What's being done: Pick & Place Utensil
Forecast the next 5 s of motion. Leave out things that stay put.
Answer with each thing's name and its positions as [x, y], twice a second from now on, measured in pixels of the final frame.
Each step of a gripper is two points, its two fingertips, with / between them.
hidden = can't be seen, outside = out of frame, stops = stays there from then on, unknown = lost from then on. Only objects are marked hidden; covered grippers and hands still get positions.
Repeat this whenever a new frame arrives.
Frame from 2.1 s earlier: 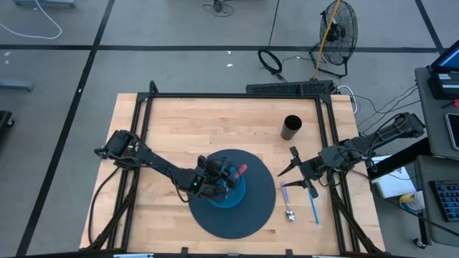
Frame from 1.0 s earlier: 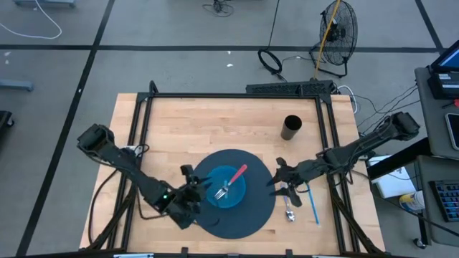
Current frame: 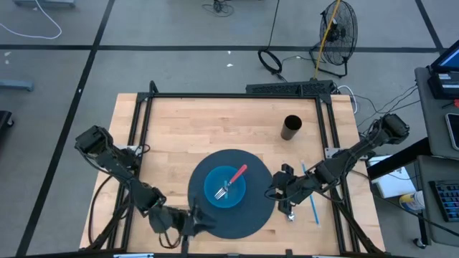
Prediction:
robot's left gripper: [217, 222]/[216, 228] [212, 178]/[211, 183] [190, 156]/[191, 161] [175, 154]/[176, 158] [164, 145]/[166, 150] [179, 147]/[179, 151] [179, 142]/[179, 147] [182, 146]/[182, 150] stops
robot's right gripper: [268, 196]/[269, 189] [270, 196]/[271, 188] [270, 188]/[272, 180] [273, 182]/[275, 175] [267, 180]/[269, 172] [267, 180]/[268, 172] [267, 181]/[269, 173] [277, 183]/[281, 178] [282, 192]/[288, 188] stops

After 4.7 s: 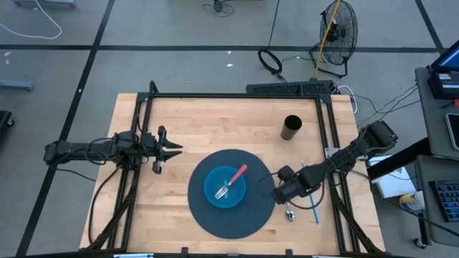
purple-handled spoon: [288, 203] [291, 201] [293, 199] [293, 195] [293, 191] [293, 188] [293, 187] [293, 187] [295, 187] stops
robot's right gripper: [283, 191]/[290, 187] [285, 190]/[290, 186] [291, 187]/[293, 186] [289, 186]/[291, 184] [285, 183]/[287, 182] [284, 183]/[285, 181] [285, 187]/[290, 182] [293, 186]/[295, 183] [300, 185]/[302, 183] [302, 182]/[303, 180] [300, 181]/[301, 180]

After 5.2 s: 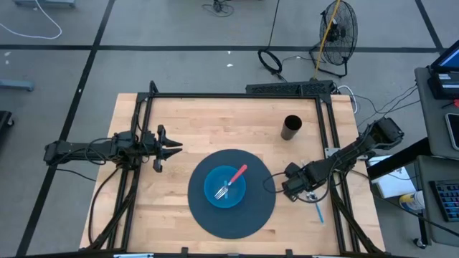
purple-handled spoon: [299, 188] [297, 185] [293, 183] [292, 178] [295, 168] [298, 158] [286, 154] [274, 149] [266, 151] [252, 160] [239, 168]
robot's right gripper: [299, 180]/[300, 179] [294, 179]/[295, 177] [287, 181]/[288, 179] [286, 175]/[287, 173] [289, 164]/[290, 163] [292, 155]/[293, 153] [274, 153]/[275, 151] [264, 148]/[265, 146] [259, 144]/[260, 142] [244, 156]/[245, 154] [232, 166]/[233, 164]

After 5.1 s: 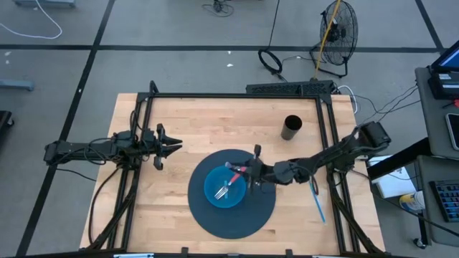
purple-handled spoon: [237, 170] [230, 171] [224, 172] [219, 173] [217, 174] [218, 180] [219, 185] stops
robot's right gripper: [230, 167]/[231, 164] [215, 174]/[216, 172] [216, 170]/[216, 168] [218, 168]/[219, 166] [219, 168]/[221, 164] [217, 169]/[219, 164] [226, 166]/[227, 161] [257, 155]/[258, 149] [283, 126]/[286, 121] [284, 125]/[286, 120] [288, 129]/[292, 121]

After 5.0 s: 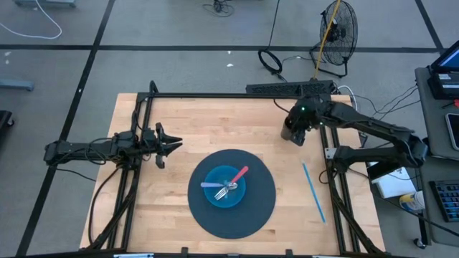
black cup: [291, 127] [291, 127] [291, 126] [292, 125] [291, 125] [289, 128] [285, 139] [282, 150] [273, 163] [264, 176] [258, 181]
robot's right gripper: [288, 129]/[292, 121] [289, 132]/[291, 125] [290, 129]/[290, 128] [291, 130]/[291, 130] [293, 130]/[293, 130] [289, 133]/[289, 133] [286, 144]/[286, 144] [284, 153]/[284, 153] [274, 168]/[274, 168] [268, 182]/[268, 182] [262, 186]/[262, 186]

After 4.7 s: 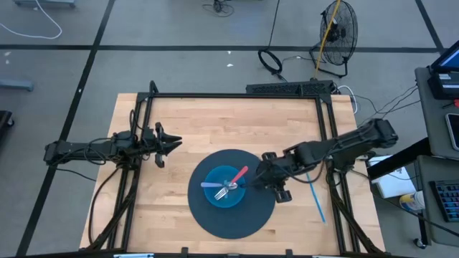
black cup: [260, 178] [256, 182] [256, 186] stops
robot's right gripper: [265, 185]/[265, 185] [260, 187]/[260, 187] [260, 191]/[260, 191] [258, 192]/[258, 192] [258, 194]/[257, 193] [258, 196]/[256, 192] [259, 198]/[257, 193] [266, 193]/[264, 188] [282, 176]/[283, 171] [298, 167]/[301, 163] [304, 169]/[306, 167]

